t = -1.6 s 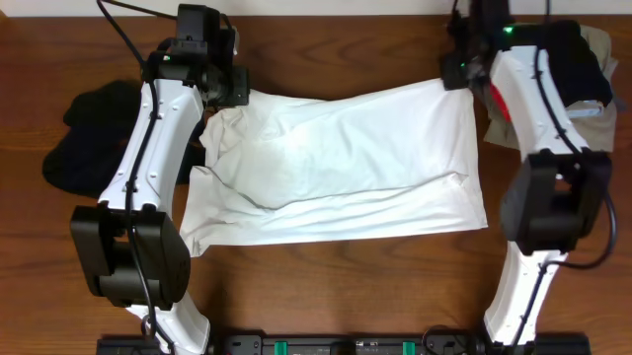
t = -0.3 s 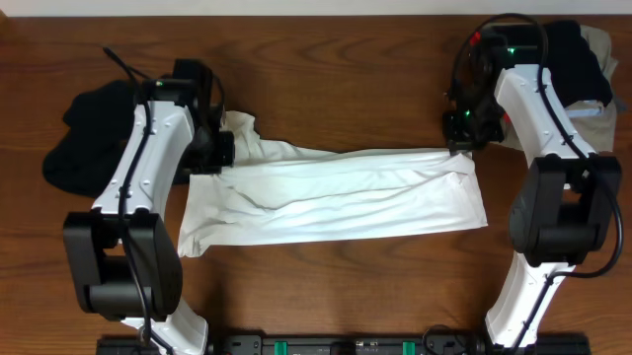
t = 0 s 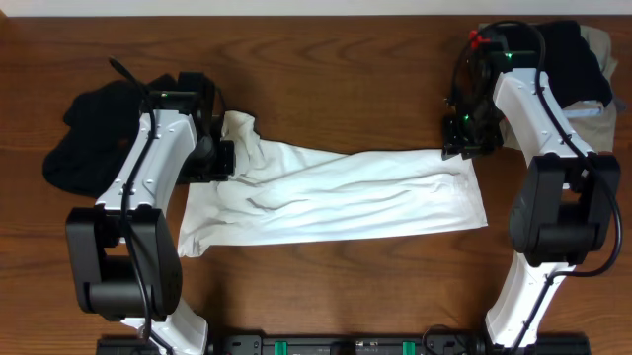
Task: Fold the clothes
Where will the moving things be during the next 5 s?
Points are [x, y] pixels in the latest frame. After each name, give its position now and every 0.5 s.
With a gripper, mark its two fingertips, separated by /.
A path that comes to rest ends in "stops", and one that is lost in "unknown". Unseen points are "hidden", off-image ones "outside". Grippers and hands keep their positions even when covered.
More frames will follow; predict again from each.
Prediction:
white T-shirt with green print: [327, 194] [327, 194] [327, 194] [327, 194] [328, 194] [339, 189] [342, 185] [323, 187] [313, 189] stops
robot's left gripper: [213, 176]/[225, 175] [193, 166]/[239, 162] [174, 148]/[218, 136] [151, 118]/[201, 106] [141, 125]/[193, 113] stops
robot's right gripper: [444, 156]/[461, 157] [447, 152]/[466, 153] [454, 179]/[475, 182] [453, 181]/[475, 184] [461, 175]/[461, 175] [481, 159]/[481, 159] [476, 142]/[476, 142] [397, 144]/[397, 144] [345, 163]/[346, 162] [340, 171]/[356, 164] [353, 175]/[368, 168]

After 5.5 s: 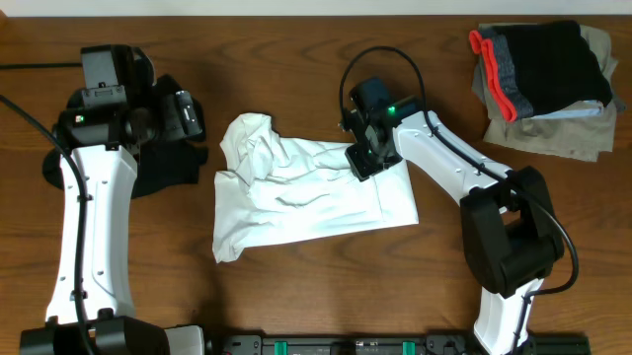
robot's left gripper: [138, 123]/[190, 111] [138, 123]/[190, 111] [138, 123]/[190, 111] [138, 123]/[190, 111] [141, 122]/[193, 111] [189, 110]/[233, 110] [221, 106]/[258, 125] [226, 107]/[254, 123] [230, 105]/[251, 117] [236, 113]/[248, 120] [241, 122]/[242, 123]
robot's right gripper: [354, 172]/[373, 163] [361, 170]/[365, 168] [355, 180]/[355, 180] [320, 201]/[320, 201] [305, 193]/[325, 179] [350, 145]/[374, 134] [361, 144]/[385, 134] stops

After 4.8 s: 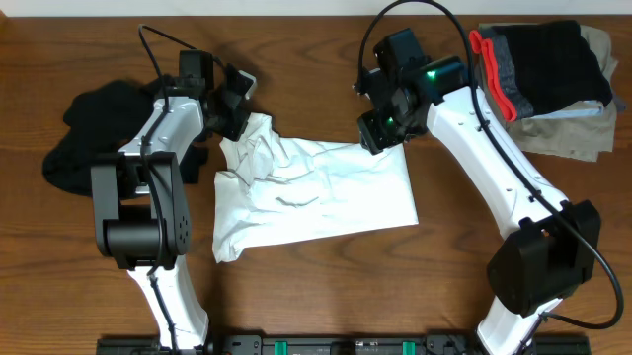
robot's left gripper: [242, 117]/[243, 118] [232, 111]/[232, 111] [232, 146]/[233, 146] [236, 187]/[237, 187] [227, 190]/[246, 195] [225, 129]/[240, 134] [268, 166]/[269, 166] [256, 191]/[257, 192] [242, 173]/[247, 174] [211, 199]/[233, 195] [211, 214]/[234, 210]
robot's right gripper: [363, 143]/[385, 134] [365, 144]/[387, 134] [364, 143]/[387, 134] [363, 141]/[387, 131] [360, 138]/[387, 127] [359, 136]/[386, 124] [362, 137]/[388, 125] [362, 136]/[389, 124] stops

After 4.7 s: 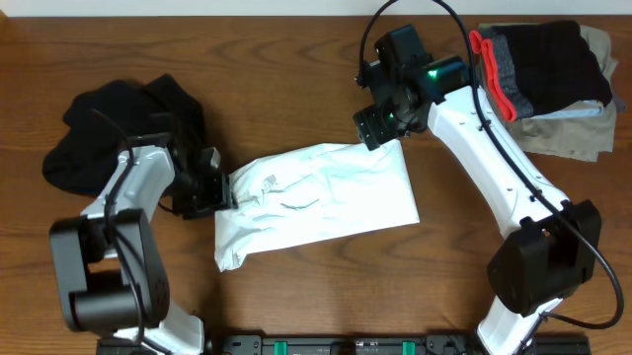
white T-shirt with green print: [315, 197] [319, 198] [322, 199] [313, 197] [282, 184] [283, 177] [290, 177] [299, 177] [313, 180] [317, 183] [322, 183]
robot's left gripper: [215, 209]/[237, 205] [212, 211]/[235, 207] [265, 211]/[266, 211] [229, 196]/[230, 196] [206, 166]/[207, 166] [244, 149]/[245, 149] [257, 147]/[258, 147] [278, 148]/[279, 148] [323, 153]/[324, 154] [336, 157]/[353, 164] [294, 126]/[336, 135]
robot's right gripper: [361, 136]/[393, 122] [360, 136]/[393, 122] [360, 134]/[392, 120] [361, 137]/[393, 122] [361, 136]/[392, 122] [357, 135]/[357, 135] [343, 172]/[343, 172] [345, 185]/[345, 185] stops

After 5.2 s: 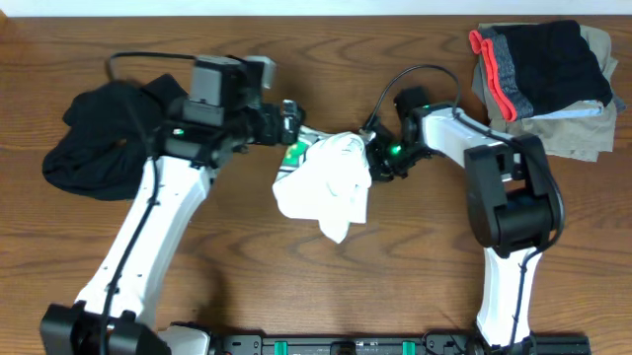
white T-shirt with green print: [325, 181] [336, 177] [337, 177] [338, 177] [339, 177] [340, 177] [342, 176] [342, 175] [342, 174] [345, 176] [348, 177]
robot's left gripper: [261, 108]/[306, 114] [245, 113]/[292, 116] [240, 113]/[287, 116] [238, 115]/[285, 117] [235, 114]/[283, 117] [219, 112]/[269, 114] [169, 114]/[219, 107] stops
robot's right gripper: [355, 180]/[355, 180] [380, 145]/[389, 145] [372, 148]/[389, 145] [383, 158]/[383, 158] [401, 159]/[408, 159] [373, 148]/[392, 139] [344, 194]/[354, 180] [349, 188]/[350, 186] [348, 160]/[348, 160] [377, 196]/[377, 196] [378, 219]/[392, 212]

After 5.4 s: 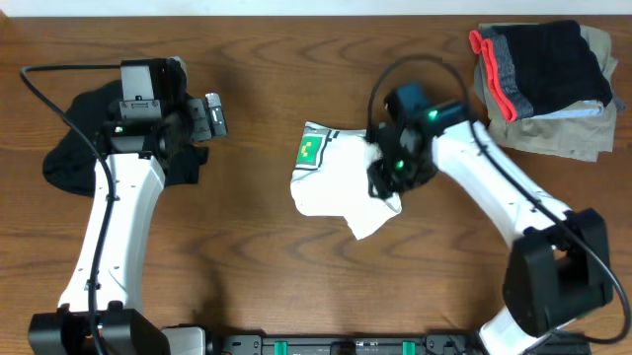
white T-shirt with green print: [348, 177] [348, 177] [348, 177] [348, 177] [348, 177] [348, 177] [346, 177] [336, 178] [330, 158] [365, 113] [422, 60]
robot's right gripper: [370, 191]/[391, 183] [372, 146]/[390, 141] [364, 142]/[380, 142] [366, 144]/[383, 146] [370, 130]/[376, 131] [373, 137]/[391, 138] [373, 165]/[400, 162] [356, 178]/[366, 177] [354, 150]/[355, 150] [358, 112]/[359, 112] [402, 35]/[402, 35]

